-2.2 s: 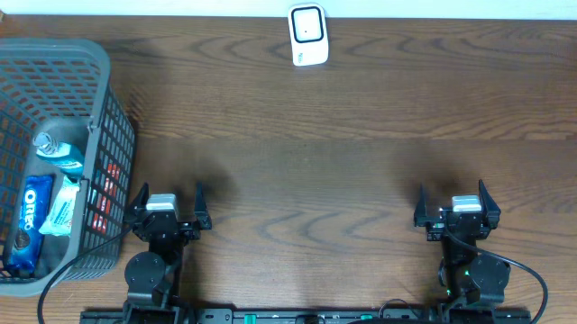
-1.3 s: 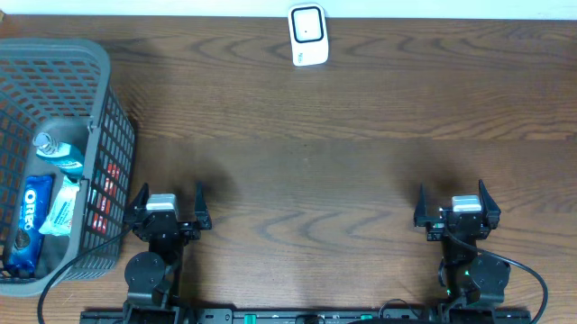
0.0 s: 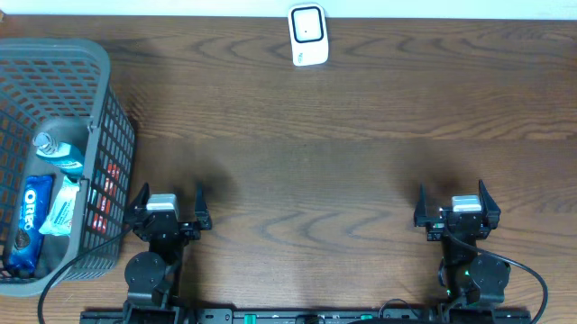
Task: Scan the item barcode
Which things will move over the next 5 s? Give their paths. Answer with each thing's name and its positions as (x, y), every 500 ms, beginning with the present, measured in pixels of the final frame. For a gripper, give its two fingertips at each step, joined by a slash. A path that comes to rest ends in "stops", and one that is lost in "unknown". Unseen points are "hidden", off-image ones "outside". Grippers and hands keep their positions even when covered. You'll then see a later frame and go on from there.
teal mouthwash bottle: (60, 154) (60, 154) (60, 154) hidden (60, 154) (60, 154) (60, 154) (61, 154) (62, 155) (53, 148) (54, 131)
robot's left gripper: (147, 186)/(196, 184) (137, 177)/(189, 175) (146, 148)/(200, 151) (107, 122)/(171, 117) outside/(56, 70) outside/(9, 100) (22, 158)/(42, 112) (40, 168)/(61, 127) (52, 177)/(72, 138) (55, 164)/(63, 150) outside/(5, 110)

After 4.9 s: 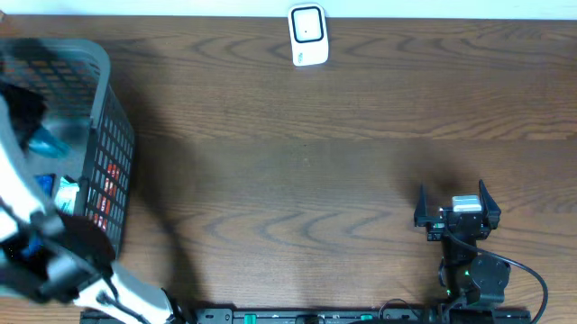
teal mouthwash bottle: (42, 140) (98, 96) (176, 91) (287, 142) (339, 157) (340, 150) (338, 147) hidden hidden (335, 139) (335, 139)
robot's left gripper: (20, 141)/(28, 124) (3, 94)/(11, 70) (189, 86)/(207, 74) (302, 136)/(319, 144) (333, 146)/(344, 159) (340, 138)/(347, 153) (337, 134)/(344, 157) (326, 123)/(339, 162) (322, 101)/(336, 144) (182, 33)/(236, 60) outside

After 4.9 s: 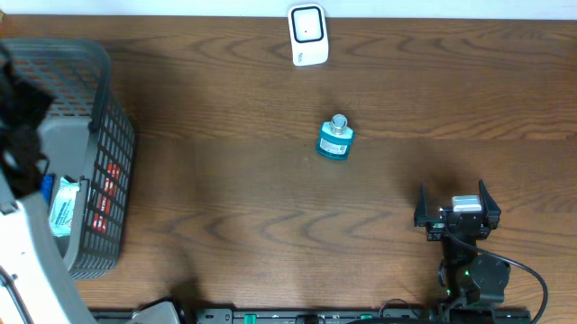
mint green wipes packet: (60, 208) (60, 208) (60, 208) (60, 208) (60, 211) (60, 210) (60, 212) (60, 212) (59, 212) (14, 170) (93, 122)
robot's left gripper: outside/(9, 97) (24, 213)/(35, 165) (41, 239)/(50, 194) (67, 249)/(77, 206) (69, 240)/(74, 221) (65, 230)/(66, 229) (29, 230)/(39, 189) (51, 248)/(61, 209) (54, 228)/(55, 220) (20, 205)/(21, 203) (28, 116)/(29, 113)

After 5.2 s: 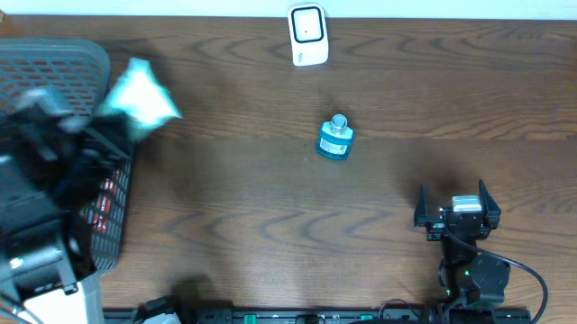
mint green wipes packet: (137, 102) (208, 126) (278, 150) (292, 155) stops
robot's left gripper: (126, 119)/(128, 118) (251, 151)/(253, 151) (278, 152)/(289, 151) (211, 114)/(258, 103) (27, 159)/(54, 104) (70, 200)/(45, 158) (100, 199)/(76, 171) (111, 206)/(89, 180) (102, 202)/(83, 170) (65, 183)/(60, 144) (74, 198)/(76, 159)

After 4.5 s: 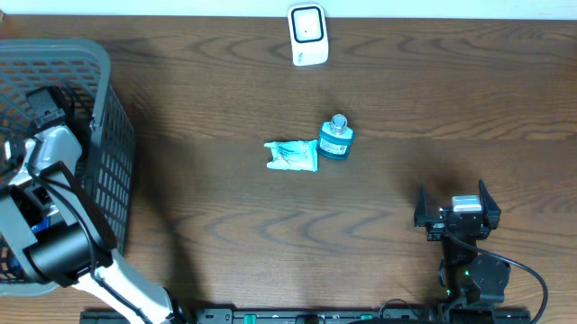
red coffee stick sachet: hidden hidden hidden hidden (63, 228) (68, 222) (73, 218) (67, 227) (69, 205) (76, 162) (84, 119)
robot's left gripper: (65, 183)/(60, 144) (74, 198)/(76, 159) (87, 202)/(83, 162) (102, 215)/(89, 179) (87, 210)/(85, 204) (78, 207)/(78, 206) (73, 229)/(67, 188) (77, 250)/(61, 215) (70, 231)/(70, 230) (56, 209)/(55, 207) (11, 131)/(11, 129)

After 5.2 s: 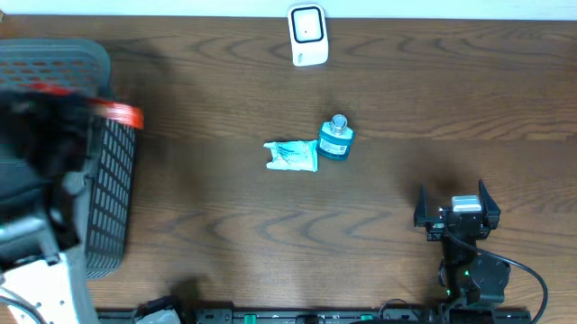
red coffee stick sachet: (87, 102) (227, 157) (314, 189) (319, 200) stops
blue Oreo pack: hidden (32, 226) (32, 226) (32, 226) (32, 226) (32, 226) (32, 226) (32, 226) (32, 226) (32, 225) (58, 195)
robot's left gripper: (80, 100)/(80, 98) (251, 151)/(252, 150) (307, 185)/(308, 184) (285, 177)/(307, 153) (85, 131)/(120, 81) outside (7, 213)/(51, 180) (11, 225)/(53, 194) (17, 238)/(58, 207) (23, 247)/(58, 218) (49, 217)/(51, 215)

